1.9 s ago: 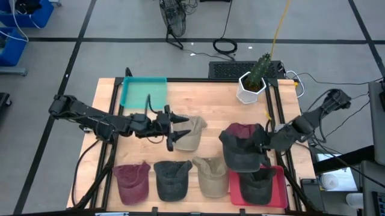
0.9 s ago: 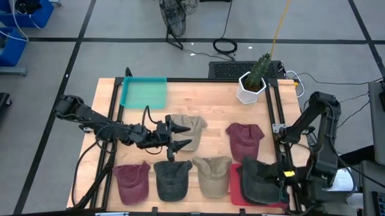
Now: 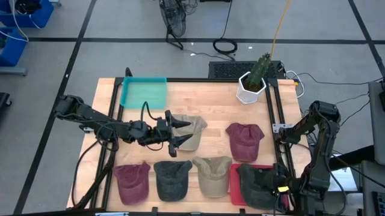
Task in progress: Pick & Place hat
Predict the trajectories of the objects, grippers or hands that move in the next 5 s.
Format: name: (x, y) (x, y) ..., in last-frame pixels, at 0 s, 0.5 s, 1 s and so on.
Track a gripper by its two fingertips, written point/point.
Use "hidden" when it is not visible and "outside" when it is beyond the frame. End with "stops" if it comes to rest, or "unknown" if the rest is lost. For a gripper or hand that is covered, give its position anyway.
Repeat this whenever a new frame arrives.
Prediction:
dark grey cap: (261, 187) (259, 187) (258, 178) stops
red tray: (258, 186) (258, 186) (259, 178) stops
robot's right gripper: (261, 187)/(261, 187) (260, 188)/(260, 187) (261, 178)/(261, 177) (262, 182)/(262, 177) (264, 197)/(261, 193) (263, 194)/(262, 192) (258, 193)/(257, 191) (252, 180)/(251, 179) (249, 180)/(249, 179) (249, 183)/(249, 182) (245, 151)/(245, 151)

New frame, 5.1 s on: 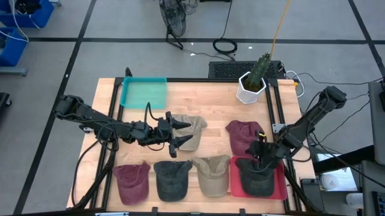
dark grey cap: (172, 180) (172, 180) (172, 180) (172, 180) (172, 180) (172, 180) (172, 180) (172, 180) (173, 179) (179, 172) (191, 168)
robot's left gripper: (192, 125)/(194, 135) (192, 125)/(194, 135) (192, 125)/(194, 135) (192, 134)/(193, 145) (184, 156)/(184, 168) (182, 163)/(182, 175) (176, 170)/(176, 182) (172, 177)/(172, 188) (169, 176)/(169, 183) (174, 174)/(174, 174) (185, 172)/(185, 172)
robot's right gripper: (245, 153)/(245, 153) (247, 158)/(247, 158) (247, 160)/(247, 160) (241, 157)/(240, 157) (240, 151)/(240, 150) (236, 142)/(236, 141) (219, 147)/(218, 143) (218, 159)/(218, 156) (222, 167)/(221, 164) (223, 167)/(222, 163) (225, 169)/(224, 165)

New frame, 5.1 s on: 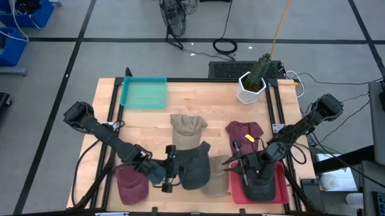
dark grey cap: (193, 167) (204, 153) (204, 151) (202, 150) (200, 152) (199, 154) (203, 155) (221, 158) (236, 165) (246, 174) (255, 183)
robot's left gripper: (187, 169)/(187, 169) (197, 156)/(197, 156) (198, 153)/(198, 154) (199, 151)/(198, 151) (197, 153)/(197, 153) (198, 154)/(198, 155) (199, 155)/(198, 156) (201, 147)/(201, 153) (200, 140)/(200, 149) stops
robot's right gripper: (222, 169)/(221, 165) (211, 163)/(210, 159) (206, 152)/(204, 146) (200, 154)/(199, 147) (201, 153)/(199, 148) (201, 157)/(201, 155) (203, 156)/(203, 156) (220, 158)/(220, 158) (244, 169)/(244, 169) (256, 173)/(256, 172) (262, 182)/(262, 182)

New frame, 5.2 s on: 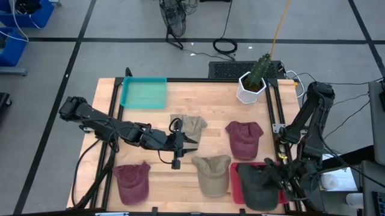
dark grey cap: (259, 186) (257, 184) (258, 183) (259, 179) stops
red tray: (259, 183) (259, 183) (259, 183) (259, 178) stops
robot's right gripper: (264, 190)/(264, 190) (262, 186)/(262, 186) (265, 186)/(265, 185) (264, 179)/(264, 179) (263, 175)/(263, 175) (264, 178)/(264, 178) (266, 180)/(265, 178) (266, 178)/(264, 174) (267, 172)/(264, 168) (263, 181)/(260, 177) (256, 191)/(255, 188)

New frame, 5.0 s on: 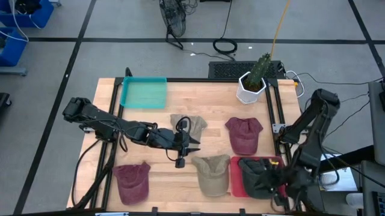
robot's left gripper: (201, 144)/(201, 149) (201, 146)/(200, 152) (201, 146)/(200, 152) (201, 146)/(200, 151) (201, 146)/(200, 151) (200, 144)/(200, 150) (194, 131)/(194, 136) (189, 126)/(190, 131) (188, 125)/(191, 134) (186, 127)/(188, 133) (187, 131)/(187, 132)
robot's right gripper: (256, 191)/(255, 188) (259, 188)/(259, 186) (259, 186)/(259, 184) (257, 190)/(256, 188) (233, 141)/(234, 139) (215, 129)/(215, 127) (216, 120)/(216, 119) stops

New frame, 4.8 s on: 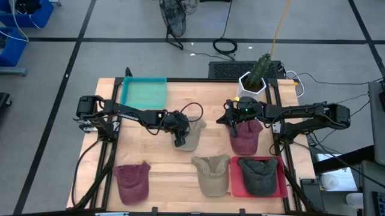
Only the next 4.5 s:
beige cap: (188, 132) (188, 132) (186, 122) (162, 98) (149, 89) (145, 88) (143, 90) stops
robot's left gripper: (187, 130)/(187, 133) (187, 131)/(187, 132) (184, 119)/(184, 120) (159, 95)/(159, 96) (147, 84)/(147, 84) (147, 86)/(147, 86) (145, 87)/(145, 88) (142, 85)/(143, 87) (148, 86)/(149, 90) (157, 93)/(159, 97)

